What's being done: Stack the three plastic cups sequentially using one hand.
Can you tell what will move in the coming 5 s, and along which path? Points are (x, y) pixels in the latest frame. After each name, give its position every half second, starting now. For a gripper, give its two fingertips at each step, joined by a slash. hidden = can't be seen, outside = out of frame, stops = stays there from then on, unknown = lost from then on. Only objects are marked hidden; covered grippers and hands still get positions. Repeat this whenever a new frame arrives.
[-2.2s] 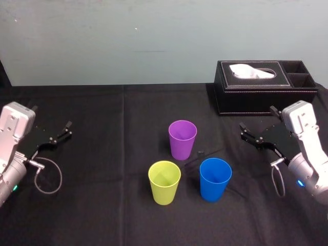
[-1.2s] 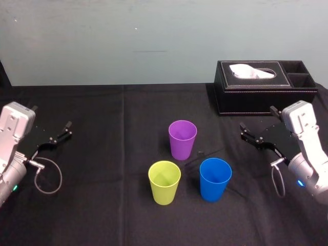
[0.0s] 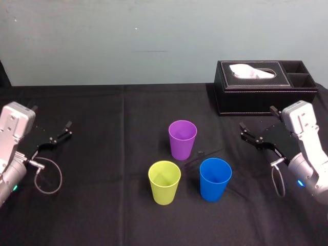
robot's right gripper: (240, 122)/(268, 107) (239, 123)/(267, 109) (251, 127)/(278, 113) (248, 158)/(271, 137) (236, 187)/(256, 162) (228, 196)/(246, 170) (222, 200)/(239, 173) (216, 200)/(232, 174) (210, 198)/(227, 173) (208, 193)/(226, 168) (200, 188)/(217, 164)

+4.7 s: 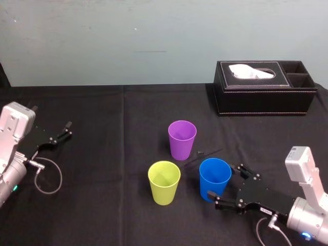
blue plastic cup: (215, 179) (215, 179) (214, 179) (214, 179) (216, 170) (219, 145) (209, 122) (199, 118) (189, 114) (186, 115) (184, 118)
robot's right gripper: (206, 191)/(224, 166) (196, 186)/(214, 163) (198, 184)/(213, 165) (200, 183)/(213, 166) (203, 173)/(217, 156) (204, 148)/(220, 131) (192, 121)/(209, 106) (178, 114)/(194, 100) (172, 115)/(188, 101) (169, 116)/(186, 102) (168, 118)/(184, 104)

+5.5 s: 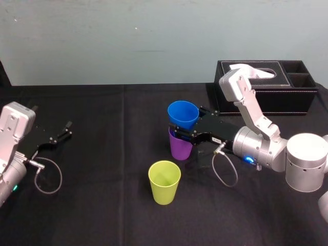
blue plastic cup: (183, 121) (182, 133) (182, 136) stops
robot's right gripper: (169, 123)/(185, 109) (168, 124)/(186, 108) (167, 126)/(188, 107) (170, 124)/(192, 105) (189, 149)/(207, 125) (193, 180)/(209, 154) (185, 194)/(200, 166) (175, 196)/(191, 169) (172, 196)/(186, 169) (168, 197)/(181, 169) (162, 196)/(176, 169)

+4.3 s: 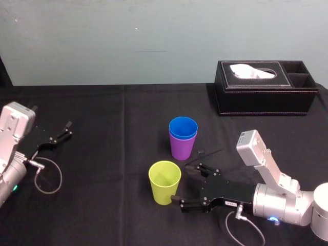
lime green plastic cup: (165, 182) (165, 182) (165, 182) (165, 182) (165, 181) (170, 171) (177, 156) (185, 141) (186, 131) (187, 120) (188, 112)
robot's right gripper: (169, 196)/(183, 169) (164, 196)/(178, 169) (159, 194)/(173, 167) (154, 190)/(169, 164) (156, 187)/(167, 166) (156, 186)/(167, 167) (161, 179)/(173, 159) (174, 146)/(189, 126) (180, 123)/(197, 104) (182, 115)/(199, 99) (176, 115)/(192, 99)

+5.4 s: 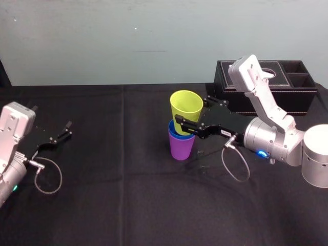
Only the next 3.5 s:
lime green plastic cup: (186, 112) (185, 113) (184, 116) (183, 120) (182, 132) stops
robot's right gripper: (175, 115)/(191, 99) (174, 115)/(190, 100) (173, 119)/(189, 104) (172, 120)/(190, 104) (171, 122)/(192, 102) (179, 119)/(201, 99) (207, 121)/(231, 102) (226, 127)/(250, 109)

